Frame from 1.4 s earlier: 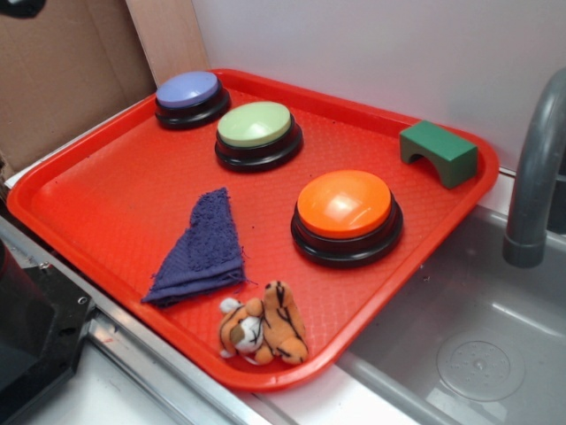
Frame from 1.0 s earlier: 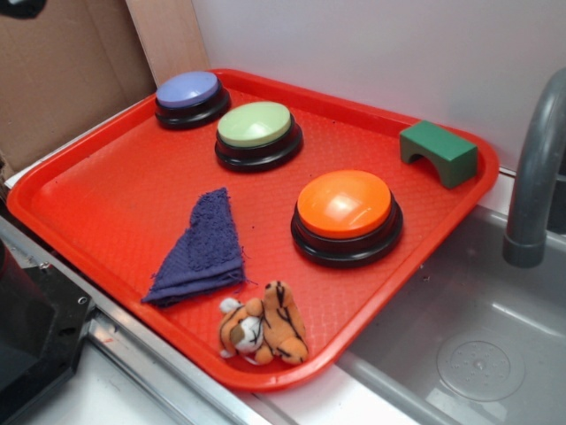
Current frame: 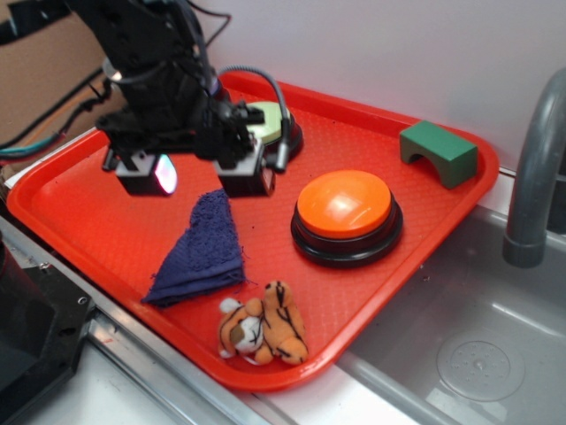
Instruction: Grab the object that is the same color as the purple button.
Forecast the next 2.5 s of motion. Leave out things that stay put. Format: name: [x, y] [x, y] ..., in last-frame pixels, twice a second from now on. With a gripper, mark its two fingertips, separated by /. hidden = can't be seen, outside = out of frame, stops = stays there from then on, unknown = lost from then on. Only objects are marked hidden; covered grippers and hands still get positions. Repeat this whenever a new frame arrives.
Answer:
folded purple cloth: [203, 255] [201, 256] [197, 256] [192, 256] [187, 255] [173, 243]
robot's right gripper: [174, 196]/[251, 192] [181, 231]/[254, 231] [183, 250]/[253, 250] [195, 253]/[249, 247] [201, 251]/[242, 247] [190, 213]/[224, 213]

